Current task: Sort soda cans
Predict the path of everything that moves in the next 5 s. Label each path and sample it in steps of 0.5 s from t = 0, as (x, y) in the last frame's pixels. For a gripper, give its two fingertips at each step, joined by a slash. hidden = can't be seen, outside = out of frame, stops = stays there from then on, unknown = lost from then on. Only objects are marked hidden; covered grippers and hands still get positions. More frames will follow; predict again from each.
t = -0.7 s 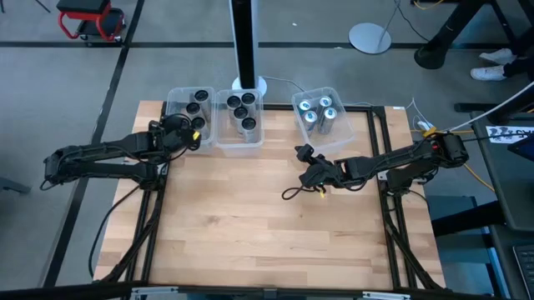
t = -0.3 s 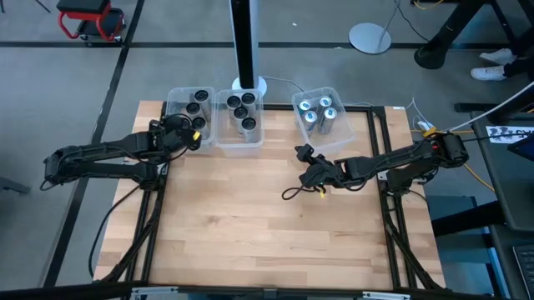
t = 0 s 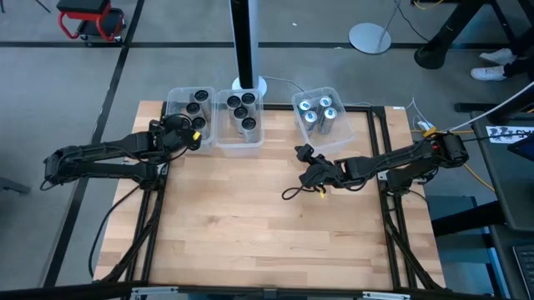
robot's left gripper: (178, 122)/(192, 127) (178, 122)/(193, 127) (178, 121)/(194, 127) (178, 118)/(194, 124) (181, 118)/(196, 126) (209, 128)/(217, 141) (228, 149)/(228, 156) (226, 163)/(226, 164) (223, 164)/(223, 165) (219, 168)/(219, 169) (213, 158)/(213, 158)
robot's right gripper: (305, 156)/(296, 148) (305, 156)/(296, 148) (305, 156)/(296, 148) (305, 156)/(296, 148) (305, 156)/(296, 148) (303, 161)/(293, 152) (298, 164)/(292, 156) (307, 159)/(307, 158) (321, 161)/(321, 161) (329, 162)/(329, 161) (331, 156)/(332, 156)

